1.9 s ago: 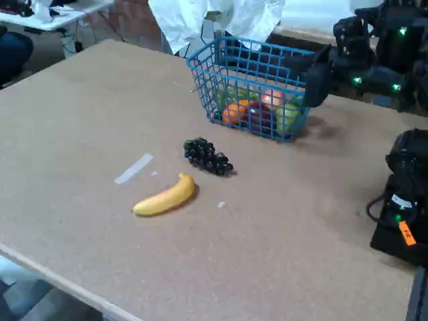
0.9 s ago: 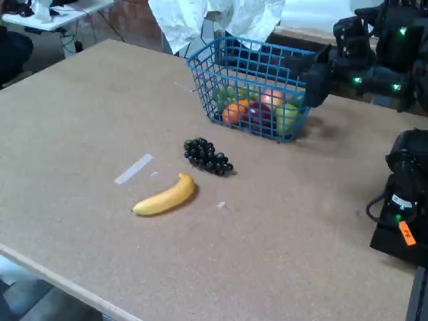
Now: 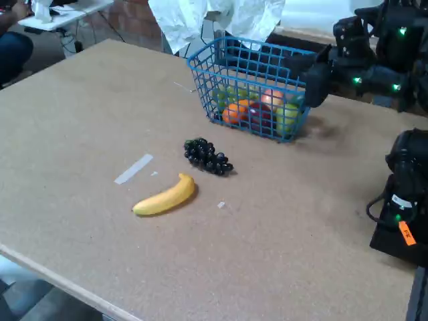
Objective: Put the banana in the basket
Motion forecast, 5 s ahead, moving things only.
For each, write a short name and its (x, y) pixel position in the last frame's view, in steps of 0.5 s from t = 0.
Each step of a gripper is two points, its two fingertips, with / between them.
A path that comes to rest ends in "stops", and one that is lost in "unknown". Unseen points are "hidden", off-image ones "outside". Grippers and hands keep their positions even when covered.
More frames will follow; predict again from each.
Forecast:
gripper: (283, 61)/(283, 61) (283, 59)/(283, 59) (285, 37)/(285, 37) (247, 7)/(247, 7) (192, 41)/(192, 41) (191, 107)/(191, 107) (186, 121)/(186, 118) (176, 142)/(179, 120) (183, 187)/(176, 162) (197, 200)/(181, 176) (185, 196)/(166, 171)

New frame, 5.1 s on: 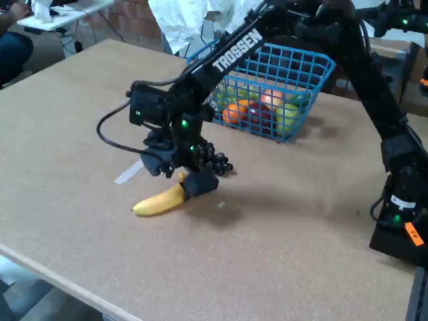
yellow banana: (167, 198) (167, 198) (164, 197) (134, 144) hidden hidden hidden hidden (275, 14) (279, 37) (278, 48)
gripper: (186, 199)/(167, 174) (188, 209)/(171, 186) (180, 202)/(173, 191) (161, 179)/(155, 167) (121, 49)/(121, 33) outside outside outside (267, 21)/(280, 18) (272, 48)/(285, 46) (271, 47)/(284, 45)

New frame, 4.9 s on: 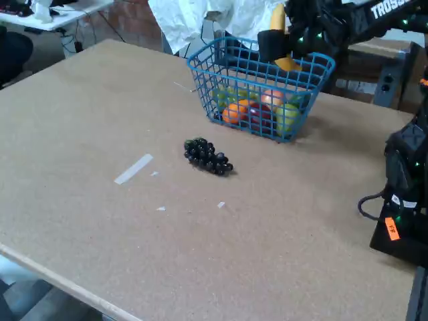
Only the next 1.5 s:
yellow banana: (279, 39) (272, 83) (265, 95) (263, 99)

